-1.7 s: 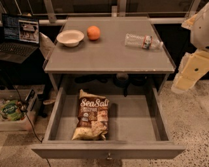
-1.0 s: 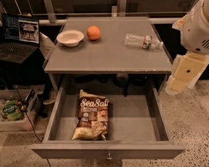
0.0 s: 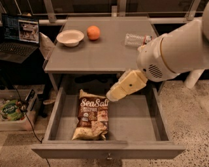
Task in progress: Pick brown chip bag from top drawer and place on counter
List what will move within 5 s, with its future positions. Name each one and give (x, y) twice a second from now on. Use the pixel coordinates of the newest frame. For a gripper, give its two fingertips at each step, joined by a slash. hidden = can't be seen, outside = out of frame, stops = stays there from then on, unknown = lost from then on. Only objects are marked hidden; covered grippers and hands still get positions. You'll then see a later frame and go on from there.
robot gripper: (110, 98)/(138, 49) (104, 99)/(134, 57) (97, 100)/(130, 64) (82, 113)/(117, 84) (75, 122)/(109, 96) (74, 121)/(109, 96) (76, 115)/(112, 97) (79, 109)/(114, 99) (79, 108)/(114, 102) (80, 112)/(112, 108) (85, 113)/(107, 110)

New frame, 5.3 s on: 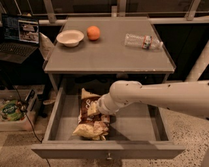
brown chip bag: (93, 116) (91, 116) (89, 117) (92, 116) (97, 112) (100, 106) (100, 99) (99, 93) (96, 77) (93, 61) (92, 45)
robot gripper: (88, 114)/(103, 110) (88, 114)/(100, 111) (87, 114)/(97, 112) (89, 113)/(98, 110) (92, 108)/(102, 105) (93, 102)/(103, 100) (93, 96)/(103, 94) (92, 90)/(102, 87) (89, 74)/(99, 72) (87, 57)/(97, 55) (86, 42)/(95, 40)

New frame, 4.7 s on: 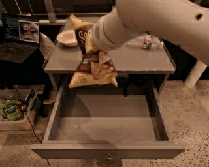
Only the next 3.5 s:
brown chip bag: (93, 54) (91, 41) (88, 32) (87, 29) (92, 30) (94, 31) (96, 32) (98, 33)
robot gripper: (87, 51)/(97, 49) (85, 38)/(95, 36) (82, 30)/(91, 28) (81, 27)/(91, 25) (87, 28)/(96, 26) (89, 29)/(98, 27) (92, 29)/(100, 28) (93, 30)/(102, 28)

